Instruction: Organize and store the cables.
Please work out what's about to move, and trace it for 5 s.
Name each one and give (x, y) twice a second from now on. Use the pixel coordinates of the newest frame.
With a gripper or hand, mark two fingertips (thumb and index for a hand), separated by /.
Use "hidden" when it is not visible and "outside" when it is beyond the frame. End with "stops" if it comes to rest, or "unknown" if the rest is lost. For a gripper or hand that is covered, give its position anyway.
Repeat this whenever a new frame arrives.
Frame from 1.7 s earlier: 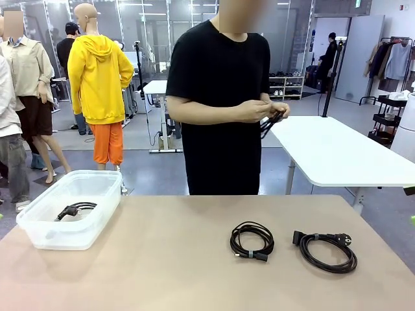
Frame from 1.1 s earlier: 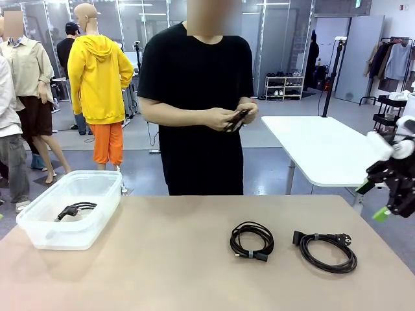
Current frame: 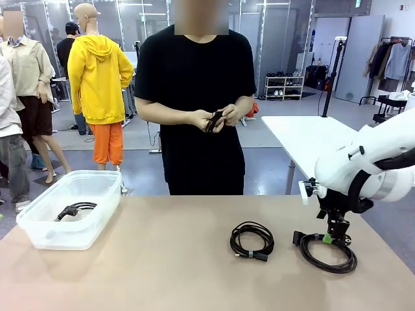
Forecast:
coiled black power cord: (326, 252) (326, 252) (326, 252) (326, 250) (327, 238) (327, 228) (326, 226) (315, 226) (262, 224) (221, 241) (193, 259)
large coiled black USB cable: (215, 122) (231, 123) (245, 120) (255, 118) (257, 118) (258, 119) (257, 119) (255, 117) (255, 114) stops
hand on the left: (215, 117)/(213, 124) (229, 117)/(229, 119) (242, 113)/(245, 114) (253, 109)/(257, 112) (256, 111)/(261, 115) (258, 112)/(262, 117) (255, 112)/(259, 117) (253, 110)/(257, 114) (251, 105)/(256, 107) stops
hand on the right: (223, 113)/(219, 121) (238, 114)/(238, 120) (250, 111)/(251, 116) (258, 108)/(257, 114) (260, 110)/(260, 115) (261, 111)/(262, 116) (259, 112)/(257, 120) (257, 110)/(255, 117) outside outside (256, 102)/(255, 111)
robot's right gripper: (321, 219)/(327, 241) (316, 225)/(322, 246) (315, 239)/(316, 241) (316, 239)/(316, 242) (318, 230)/(319, 234) (319, 207)/(320, 211) (318, 207)/(320, 211) (314, 207)/(316, 211) (250, 202)/(251, 206) (200, 215)/(201, 219) (189, 238)/(189, 242)

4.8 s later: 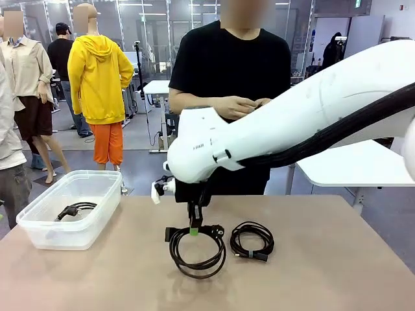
coiled black power cord: (196, 251) (194, 262) stops
large coiled black USB cable: (254, 113) (253, 110) (252, 111) hidden (254, 113) (255, 114) (260, 125) (273, 134) (284, 147) (287, 160) (298, 187)
hand on the left: (252, 104)/(257, 106) (252, 102)/(255, 103) (252, 102)/(256, 101) (249, 103)/(253, 105) (252, 107)/(256, 109) (256, 106)/(255, 115) (255, 120)/(253, 129) (263, 129)/(262, 137) (272, 139)/(269, 147) (278, 152)/(273, 159) (229, 171)/(225, 177)
hand on the right: (257, 102)/(257, 109) (255, 101)/(254, 110) (254, 100)/(253, 109) outside (255, 103)/(255, 111) (258, 107)/(259, 114) (268, 124)/(265, 131) (278, 131)/(282, 138) (281, 138)/(288, 144) (284, 154)/(290, 158) (308, 180)/(315, 184)
robot's left gripper: outside outside outside/(3, 205) (29, 215)/(36, 202) (85, 225)/(89, 207) (134, 226)/(135, 206) (161, 232)/(161, 210) (162, 232)/(161, 210) (179, 230)/(178, 208) (193, 240)/(192, 219) (196, 248)/(194, 227)
robot's right gripper: (192, 229)/(193, 233) (190, 243)/(190, 248) (191, 228)/(192, 245) (213, 205)/(213, 224) (272, 194)/(271, 213) (313, 197)/(311, 217) (319, 197)/(321, 223) (321, 198)/(323, 223) (341, 202)/(343, 226) (383, 215)/(385, 236) (378, 214)/(381, 236)

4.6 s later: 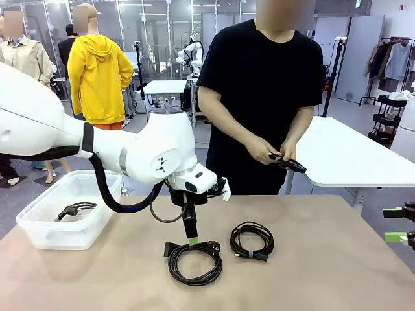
coiled black power cord: (194, 263) (194, 263) (194, 263) (194, 263) (193, 256) (191, 246) (187, 234) (176, 224) (123, 192) (76, 186) (69, 203)
large coiled black USB cable: (288, 163) (301, 193) (319, 219) (336, 245) (340, 250) stops
hand on the left: (279, 154)/(274, 161) (216, 175)/(213, 181) outside outside outside outside (169, 186)/(166, 194) (170, 186)/(167, 195) (194, 187)/(191, 193) (185, 183)/(183, 189) (170, 190)/(168, 195)
hand on the right: (285, 158)/(291, 161) (314, 185)/(320, 190) (327, 204)/(340, 212) (340, 224)/(359, 233) (291, 198)/(302, 207) (261, 181)/(267, 189) (254, 179)/(258, 185) (251, 184)/(253, 189) (258, 190)/(262, 195) (266, 192)/(269, 197) (251, 192)/(254, 197)
robot's left gripper: (195, 242)/(193, 221) (196, 250)/(193, 228) (193, 253)/(191, 235) (193, 253)/(191, 240) (194, 246)/(193, 242) (191, 220)/(191, 216) (189, 215)/(189, 211) (182, 211)/(182, 207) (128, 175)/(130, 172) (76, 171)/(78, 168) (72, 193)/(73, 190)

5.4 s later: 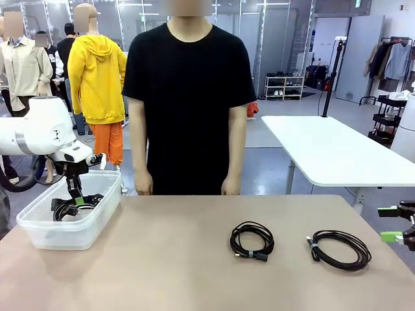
hand on the left: (151, 190)/(148, 196) (141, 191)/(137, 197) (159, 191)/(156, 197) (162, 191)/(159, 197) stops
hand on the right: (223, 192)/(227, 198) (215, 192)/(219, 197) (227, 191)/(230, 197) (231, 191)/(234, 197) stops
robot's left gripper: (79, 204)/(80, 200) (80, 203)/(81, 191) (79, 200)/(80, 185) (80, 200)/(81, 186) (80, 200)/(81, 186) (80, 193)/(80, 179) (57, 188)/(61, 171) (56, 205)/(63, 182) (55, 209)/(62, 185) stops
robot's right gripper: (378, 214)/(381, 236) (378, 214)/(381, 236) (378, 214)/(381, 236) (378, 214)/(381, 236) (378, 214)/(381, 236) (378, 214)/(381, 236) (378, 214)/(381, 236) (378, 214)/(381, 236) (378, 214)/(380, 236) (377, 214)/(380, 236) (323, 199)/(326, 222)

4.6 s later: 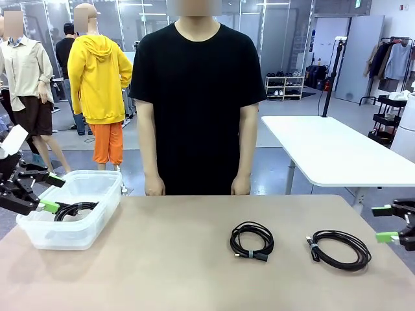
small coiled black USB cable: (252, 241) (252, 241) (252, 241) (252, 241) (252, 241) (252, 241) (250, 242) (241, 224) (224, 222) (194, 242) (186, 249)
robot's right gripper: (373, 213)/(377, 236) (309, 199)/(310, 223) (273, 233)/(275, 257) (256, 243)/(259, 266) (251, 243)/(254, 264) (252, 254)/(252, 260) (251, 255)/(251, 260) (247, 240)/(248, 245) (216, 232)/(217, 237) (188, 259)/(188, 264) (186, 250)/(186, 269)

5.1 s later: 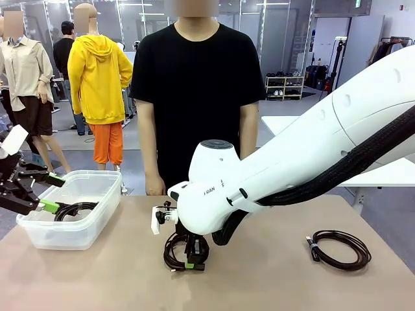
robot's left gripper: (56, 208)/(63, 184) (66, 212)/(78, 185) (106, 218)/(117, 193) (145, 221)/(149, 201) (167, 236)/(167, 219) (169, 245)/(168, 227) (172, 245)/(171, 227) (184, 270)/(182, 246) (184, 274)/(183, 249) (190, 267)/(189, 260) (191, 268)/(191, 262)
robot's right gripper: (187, 247)/(187, 269) (200, 232)/(198, 256) (259, 204)/(257, 227) (328, 195)/(330, 216) (362, 210)/(368, 233) (365, 214)/(372, 239) stops

